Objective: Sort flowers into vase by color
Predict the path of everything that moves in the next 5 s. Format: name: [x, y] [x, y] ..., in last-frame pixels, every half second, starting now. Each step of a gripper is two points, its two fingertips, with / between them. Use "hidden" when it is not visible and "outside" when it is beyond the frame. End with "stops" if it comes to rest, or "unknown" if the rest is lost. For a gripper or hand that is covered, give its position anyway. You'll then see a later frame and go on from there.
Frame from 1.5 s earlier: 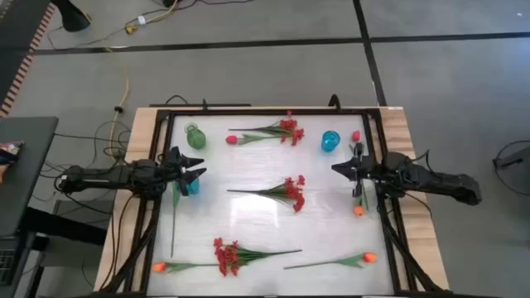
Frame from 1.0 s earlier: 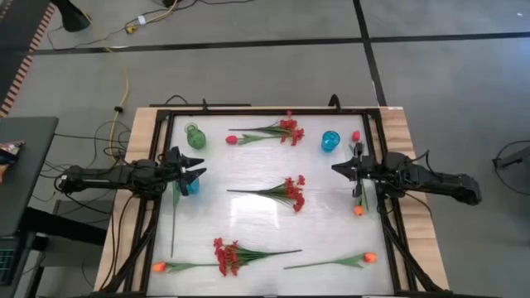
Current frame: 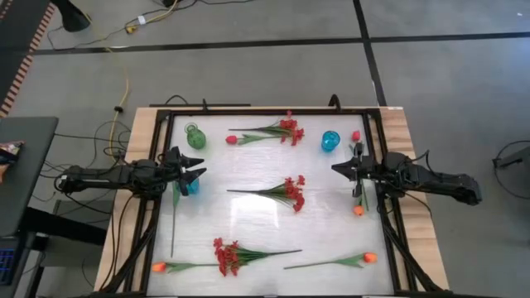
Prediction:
robot's left gripper: [204, 162]/[206, 169] [204, 162]/[206, 169] [206, 169]/[207, 173] [202, 160]/[202, 167] [190, 147]/[192, 156] [190, 135]/[193, 146] [201, 137]/[204, 147] stops
robot's right gripper: [331, 169]/[331, 167] [331, 169]/[331, 167] [331, 169]/[331, 167] [332, 161]/[333, 159] [334, 150]/[334, 148] [329, 163]/[329, 159] [338, 190]/[333, 181] [333, 225]/[328, 213] [318, 246]/[328, 243] [323, 266]/[329, 256] [332, 270]/[333, 258]

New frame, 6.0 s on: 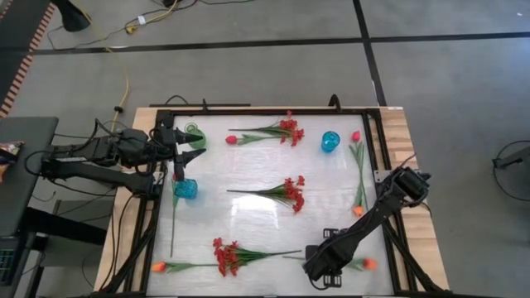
orange tulip: [341, 262] [337, 264] [319, 245] [317, 240] [316, 241] [316, 242] [316, 242] [316, 242] [316, 242] [315, 242] [315, 249]
robot's right gripper: [330, 263]/[330, 263] [326, 261]/[326, 261] [310, 238]/[310, 238] [308, 236]/[310, 233] [306, 240]/[302, 230] [306, 233]/[296, 231] [307, 229]/[297, 232] [309, 226]/[300, 231] [309, 234]/[302, 241] [309, 236]/[309, 237] [313, 247]/[313, 247]

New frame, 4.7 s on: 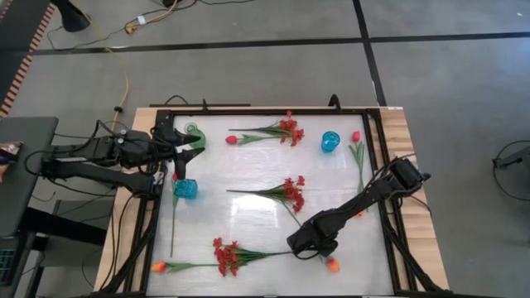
orange tulip: [314, 243] [315, 253] [308, 219] [299, 173] [306, 140] [325, 115] [333, 105] [334, 107] [334, 110] [336, 112] [333, 116]
robot's right gripper: [310, 238]/[309, 238] [313, 250]/[313, 250] [304, 220]/[304, 220] [286, 174]/[286, 173] [314, 123]/[314, 123] [330, 112]/[330, 112] [331, 112]/[331, 112] [329, 114]/[329, 114] [333, 117]/[333, 117] [333, 118]/[335, 117] [331, 122]/[333, 121]

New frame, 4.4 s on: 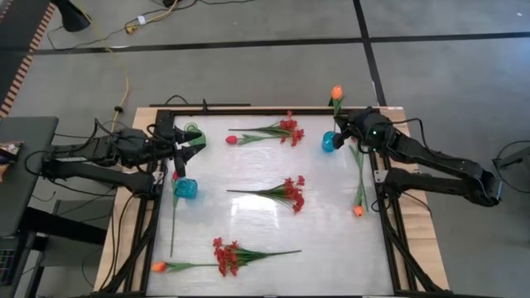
orange tulip: [336, 111] [334, 115] [331, 120] [327, 123] stops
robot's left gripper: [202, 135]/[206, 144] [202, 135]/[206, 144] [202, 135]/[206, 144] [202, 135]/[206, 144] [204, 143]/[206, 153] [204, 158]/[205, 168] [200, 202]/[196, 212] [201, 217]/[198, 227] [199, 189]/[198, 201] [191, 187]/[189, 198] [191, 186]/[189, 197]
robot's right gripper: [333, 118]/[335, 116] [331, 121]/[333, 120] [332, 126]/[338, 121] [333, 134]/[340, 125] [319, 167]/[321, 154] [297, 209]/[296, 196] [262, 231]/[263, 218] [235, 248]/[234, 234] [203, 261]/[203, 248] [198, 271]/[200, 259] [210, 270]/[211, 260]

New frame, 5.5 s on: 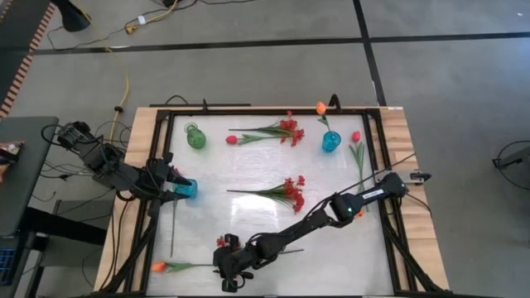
orange tulip: [185, 266] [183, 266] [173, 266] [166, 258] [176, 240] [186, 222] [190, 235] stops
red flower bouquet: [248, 256] [248, 256] [241, 258] [235, 260] [239, 260] [243, 260] [241, 266] stops
robot's left gripper: [192, 185]/[190, 196] [192, 185]/[190, 196] [192, 185]/[190, 196] [191, 187]/[189, 198] [190, 190]/[188, 201] [178, 174]/[173, 183] stops
robot's right gripper: [216, 272]/[217, 263] [217, 266]/[218, 265] [197, 266]/[197, 266] [198, 264]/[198, 264] [209, 255]/[209, 255] [211, 244]/[211, 244] [206, 247]/[210, 242] [195, 248]/[201, 242] [202, 244]/[208, 237] [207, 243]/[212, 237] [206, 229]/[211, 223]

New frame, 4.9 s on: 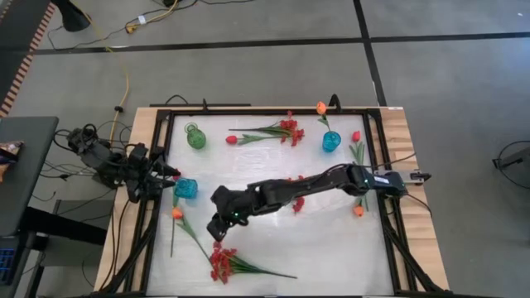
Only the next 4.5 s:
orange tulip: [192, 235] [192, 235] [192, 235] [192, 235] [192, 235] [190, 235] [187, 226] [184, 215] [186, 211] [192, 208]
robot's left gripper: [181, 175]/[176, 184] [181, 175]/[176, 184] [188, 212]/[182, 222] [196, 238]/[188, 247] [203, 242]/[196, 250] [198, 244]/[197, 244] [183, 233]/[182, 233] [191, 221]/[190, 221] [194, 219]/[194, 219] [202, 216]/[202, 216]
robot's right gripper: [210, 227]/[215, 221] [204, 248]/[209, 242] [211, 245]/[216, 239] [229, 250]/[234, 245] [231, 254]/[236, 249] [230, 255]/[234, 249] [227, 254]/[231, 249] [211, 249]/[216, 244] [205, 238]/[212, 230] [204, 236]/[211, 228]

